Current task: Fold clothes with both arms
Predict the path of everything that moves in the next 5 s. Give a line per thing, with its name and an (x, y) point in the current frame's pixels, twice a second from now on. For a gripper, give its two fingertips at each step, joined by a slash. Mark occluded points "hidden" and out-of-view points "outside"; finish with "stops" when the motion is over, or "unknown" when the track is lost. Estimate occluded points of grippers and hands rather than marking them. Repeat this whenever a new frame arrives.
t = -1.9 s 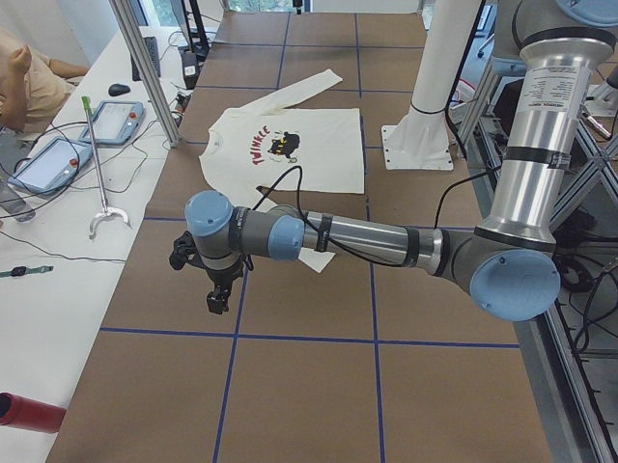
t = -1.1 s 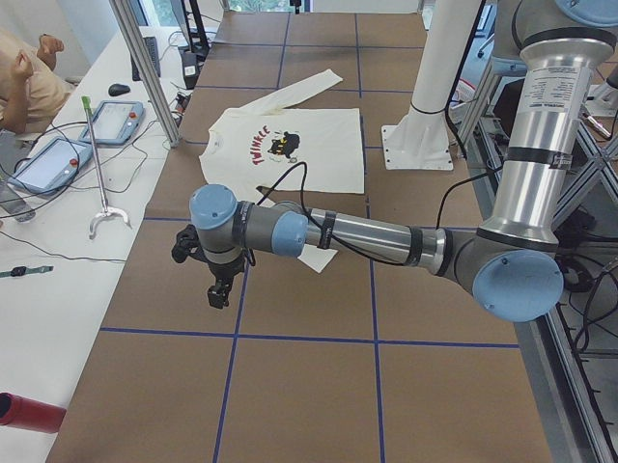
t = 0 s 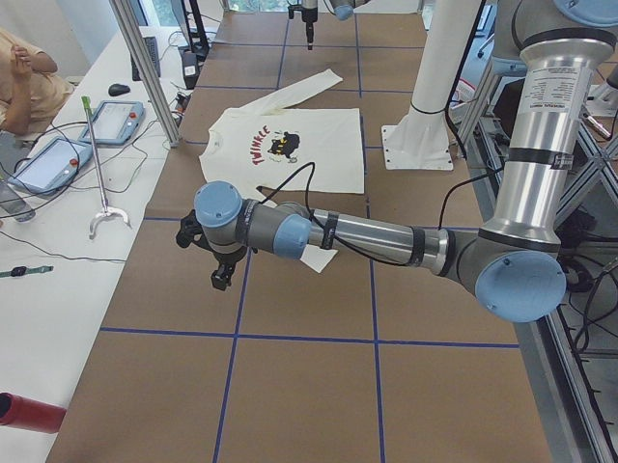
robot's right gripper: (311, 51)/(310, 43) (315, 63)/(317, 56) (323, 71)/(326, 64) (327, 73)/(329, 66) (329, 73)/(330, 69) (330, 74)/(331, 70) (330, 73)/(330, 72) (329, 70)/(329, 70) (307, 71)/(307, 71) (280, 94)/(280, 94) (262, 141)/(262, 141)

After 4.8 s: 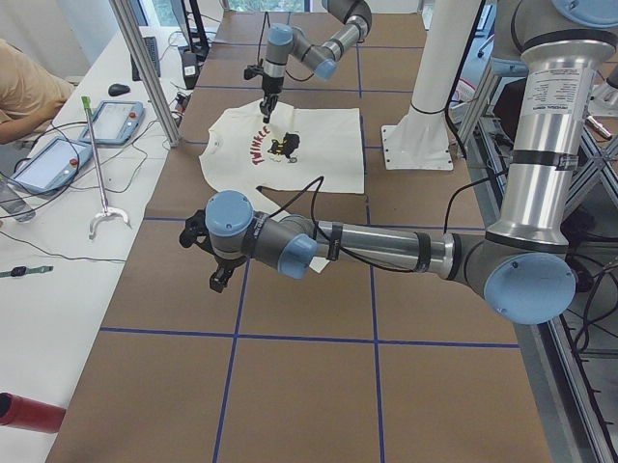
robot's left gripper: (224, 283)/(241, 254) (223, 280)/(242, 251) (226, 272)/(245, 243) (237, 254)/(252, 226) (243, 251)/(251, 224) (246, 250)/(252, 225) (271, 268)/(275, 242) (292, 277)/(293, 251) (309, 270)/(309, 245) (315, 273)/(315, 253) (316, 277)/(316, 257)
robot's right gripper: (265, 126)/(266, 125) (266, 157)/(266, 157) (278, 173)/(279, 172) (269, 168)/(274, 162) (255, 118)/(265, 114) (256, 75)/(265, 72) (260, 66)/(267, 62) (263, 64)/(271, 60) (265, 65)/(273, 61) (268, 69)/(275, 65) (269, 73)/(276, 68)

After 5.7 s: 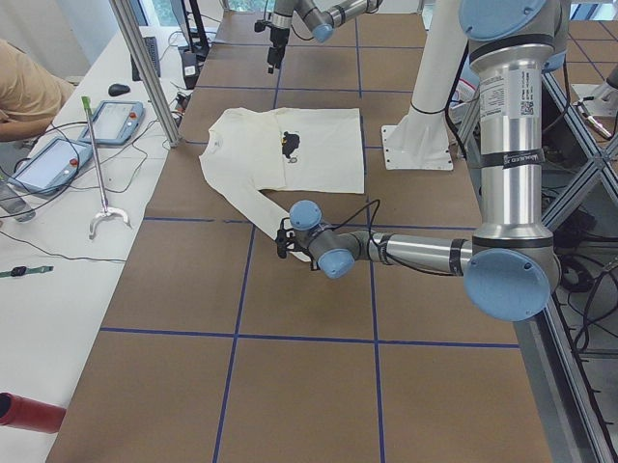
cream long-sleeved shirt: (282, 162) (281, 159) (280, 155) (281, 153) stops
robot's left gripper: (317, 262)/(317, 259) (314, 221)/(314, 221) (276, 132)/(275, 131) (269, 88)/(269, 88) (280, 94)/(279, 89) (274, 118)/(272, 103) (276, 143)/(276, 127) (280, 149)/(280, 133) (281, 150)/(281, 132) (284, 151)/(283, 134) (286, 152)/(285, 134)
robot's right gripper: (271, 75)/(277, 70) (273, 72)/(279, 68) (278, 58)/(283, 54) (276, 48)/(282, 45) (275, 47)/(281, 43) (284, 58)/(291, 55) (323, 93)/(332, 88) (356, 110)/(362, 104) (356, 111)/(361, 107) (353, 113)/(358, 109) (355, 115)/(358, 113)

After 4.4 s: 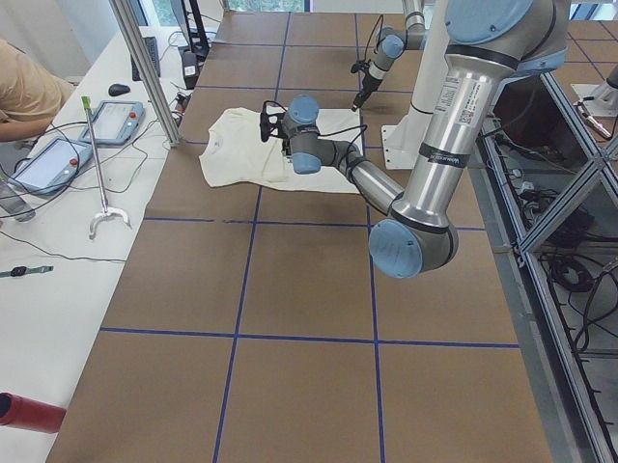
robot's left gripper: (283, 151)/(283, 134) (285, 152)/(285, 134) (292, 152)/(290, 134) (335, 176)/(331, 161) (360, 197)/(355, 186) (365, 196)/(360, 185) (364, 194)/(360, 186) (362, 190)/(362, 190) (364, 177)/(364, 177) (376, 158)/(376, 158) (338, 137)/(338, 137)
robot's right gripper: (353, 112)/(359, 108) (354, 115)/(359, 112) (356, 111)/(356, 111) (356, 106)/(356, 106) (356, 106)/(357, 105) (356, 106)/(357, 105) (356, 106)/(357, 105) (356, 105)/(357, 105) (358, 100)/(358, 100) (367, 87)/(368, 87) (342, 78)/(342, 78)

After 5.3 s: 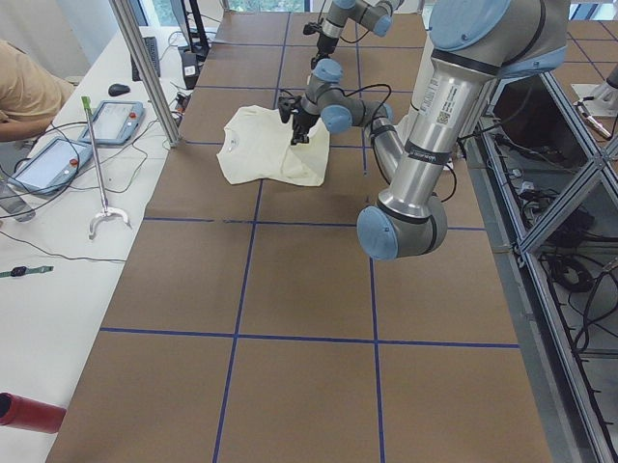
cream long-sleeved shirt: (277, 142) (267, 144) stops
robot's left gripper: (291, 145)/(291, 145) (243, 165)/(243, 165) (232, 174)/(232, 174) (232, 179)/(232, 179) (232, 180)/(232, 180) (235, 190)/(236, 186) (236, 191)/(237, 181) stops
robot's right gripper: (312, 81)/(312, 80) (278, 89)/(278, 89) (265, 98)/(266, 98) (257, 102)/(257, 102) (251, 104)/(251, 104) (247, 104)/(249, 102) (259, 94)/(267, 88) (287, 102)/(297, 97) (295, 108)/(304, 104) stops

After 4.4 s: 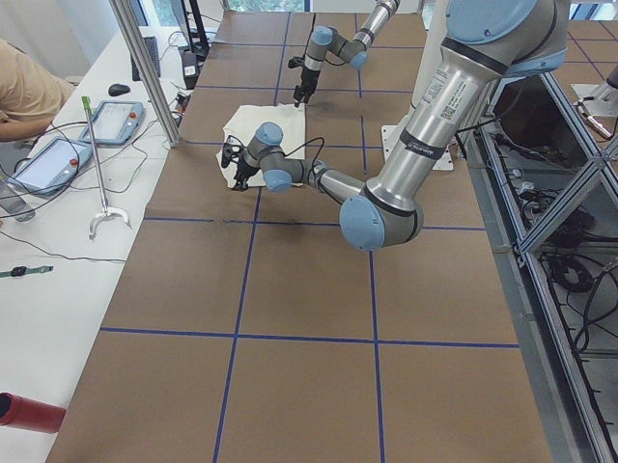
cream long-sleeved shirt: (264, 146) (264, 146) (265, 145) (278, 137) (292, 134) (307, 131) (318, 129) (318, 129) (318, 129) (313, 133) (303, 139)
robot's left gripper: (235, 190)/(236, 180) (235, 190)/(236, 180) (235, 188)/(236, 178) (236, 183)/(236, 173) (242, 173)/(243, 162) (261, 155)/(260, 143) (300, 160)/(296, 146) (316, 169)/(312, 156) (315, 171)/(312, 162) (305, 167)/(305, 166) (263, 165)/(263, 165)
robot's right gripper: (297, 108)/(305, 104) (298, 108)/(305, 104) (302, 107)/(302, 107) (322, 93)/(322, 93) (368, 94)/(368, 94) (369, 98)/(373, 95) (342, 86)/(350, 84) (330, 85)/(339, 82) stops

